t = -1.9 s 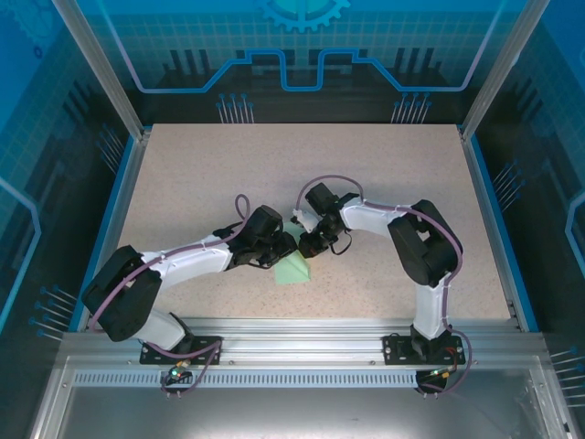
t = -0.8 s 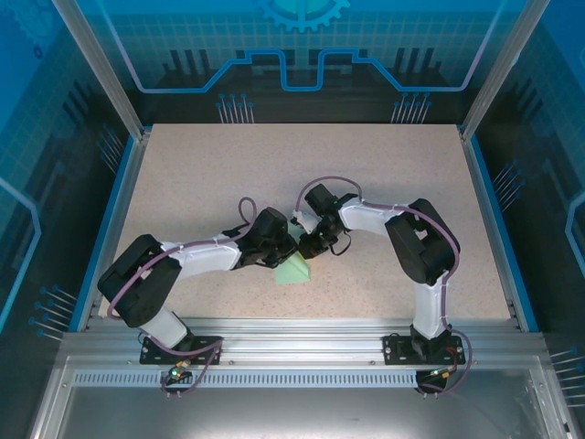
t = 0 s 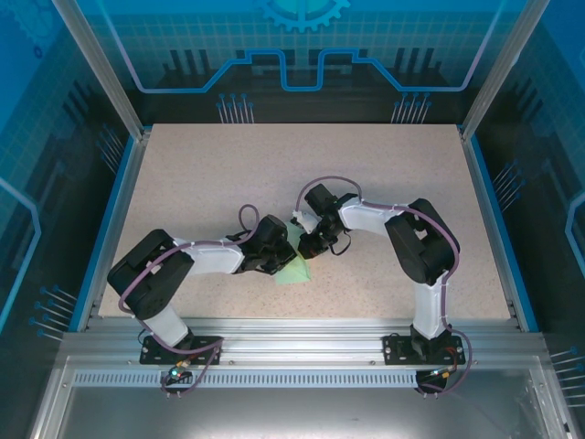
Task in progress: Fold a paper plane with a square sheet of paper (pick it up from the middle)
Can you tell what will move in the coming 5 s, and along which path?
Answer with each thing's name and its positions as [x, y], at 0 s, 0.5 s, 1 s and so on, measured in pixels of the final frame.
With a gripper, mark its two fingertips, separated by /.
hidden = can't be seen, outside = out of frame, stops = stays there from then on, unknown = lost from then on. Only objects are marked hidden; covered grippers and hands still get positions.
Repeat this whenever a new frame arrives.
robot's left gripper: [290, 259]/[293, 257] [291, 258]/[294, 256] [291, 258]/[294, 255] [291, 258]/[294, 256] [291, 258]/[294, 256] [291, 258]/[295, 254] [293, 255]/[302, 248] [300, 263]/[308, 256] [297, 264]/[305, 257] [293, 263]/[301, 257] [278, 252]/[285, 245]
robot's right gripper: [303, 256]/[303, 256] [306, 252]/[312, 249] [299, 270]/[301, 269] [303, 275]/[305, 274] [308, 276]/[310, 275] stops

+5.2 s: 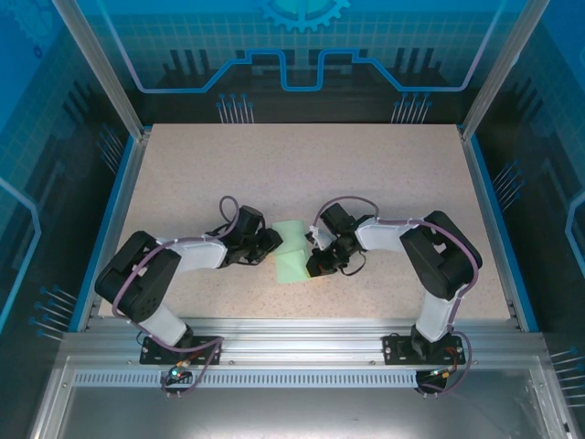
robot's left gripper: [271, 249]/[279, 242] [283, 248]/[292, 242] [293, 261]/[301, 255] [294, 259]/[302, 254] stops
robot's right gripper: [310, 276]/[311, 276] [310, 276]/[311, 276] [315, 277]/[317, 277] [313, 273]/[314, 273] [309, 275]/[311, 274] [316, 275]/[318, 275] [323, 278]/[325, 278] [320, 277]/[322, 277] [312, 275]/[314, 275] [315, 276]/[317, 276] [317, 277]/[320, 277]

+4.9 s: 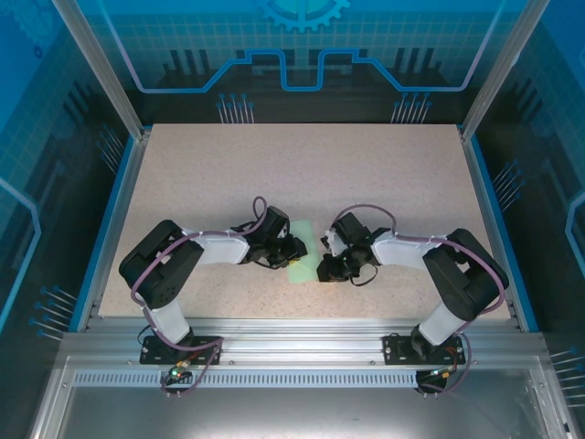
robot's left gripper: [298, 258]/[304, 254] [298, 258]/[304, 254] [298, 258]/[304, 255] [298, 258]/[304, 254] [298, 258]/[304, 255] [297, 258]/[304, 254] [297, 258]/[304, 255] [297, 258]/[304, 255] [297, 258]/[303, 255] [278, 246]/[285, 242] [292, 243]/[300, 238]
robot's right gripper: [319, 279]/[322, 279] [308, 274]/[311, 274] [308, 275]/[312, 275] [312, 278]/[315, 278] [306, 275]/[309, 274] [308, 273]/[312, 273] stops

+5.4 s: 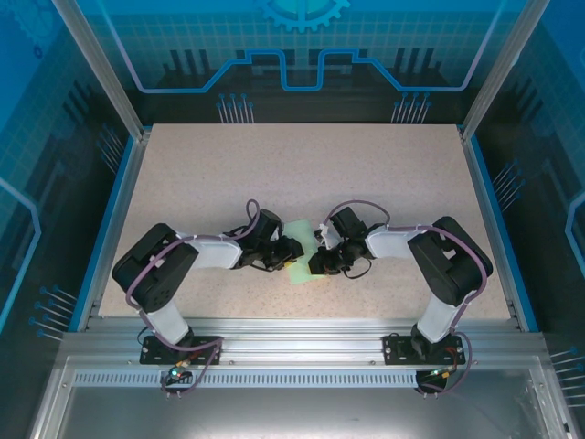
robot's left gripper: [295, 260]/[302, 255] [287, 256]/[294, 252] [279, 253]/[287, 248] [291, 252]/[299, 247] [294, 259]/[303, 256] [294, 260]/[302, 257] [294, 260]/[302, 256] [294, 260]/[302, 256] [294, 260]/[302, 256] [290, 255]/[298, 251] [288, 260]/[296, 257]
robot's right gripper: [310, 273]/[313, 273] [313, 274]/[316, 274] [325, 267]/[333, 268] [320, 264]/[333, 265] [316, 265]/[330, 266] [316, 265]/[330, 266] [317, 265]/[329, 266] [311, 268]/[321, 268] stops

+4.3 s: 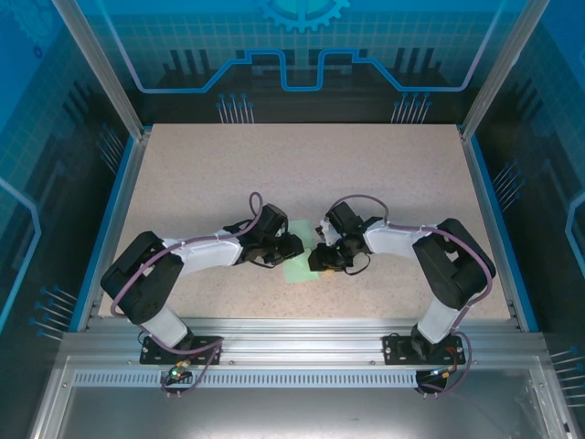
light green folded paper: [298, 251] [298, 250] [297, 250] [297, 249] [319, 227] [325, 230] [311, 245] [306, 248] [309, 246] [313, 244] [314, 244]
robot's left gripper: [291, 255]/[300, 251] [288, 260]/[296, 257] [288, 260]/[296, 257] [288, 260]/[296, 256] [284, 247]/[294, 242] [256, 242]/[269, 236] [230, 251]/[245, 240] [265, 257]/[279, 249] [289, 254]/[300, 247] [299, 246]/[310, 241] [294, 244]/[302, 240]
robot's right gripper: [311, 269]/[319, 269] [311, 269]/[319, 269] [311, 268]/[317, 269] [308, 265]/[312, 266] [322, 258]/[322, 258] [355, 237]/[355, 237] [295, 269]/[305, 263] [328, 245]/[342, 247] [323, 254]/[334, 255] [324, 261]/[334, 262] [327, 262]/[338, 264]

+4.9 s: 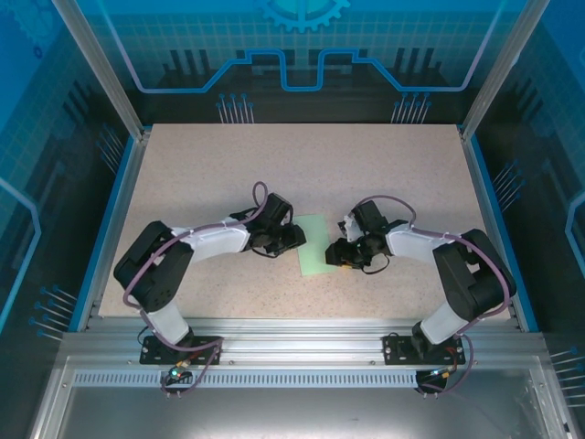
robot's left gripper: [291, 247]/[301, 242] [298, 251]/[304, 249] [296, 255]/[302, 253] [296, 255]/[302, 253] [296, 255]/[302, 253] [296, 255]/[302, 253] [295, 255]/[302, 253] [294, 258]/[312, 259] [312, 263]/[331, 275] [310, 258]/[319, 264] [304, 258]/[318, 268]
robot's right gripper: [327, 262]/[337, 264] [328, 262]/[338, 264] [325, 262]/[336, 265] [323, 255]/[333, 258] [321, 248]/[332, 250] [321, 255]/[331, 257] [323, 252]/[329, 254] [321, 247]/[323, 247] stops

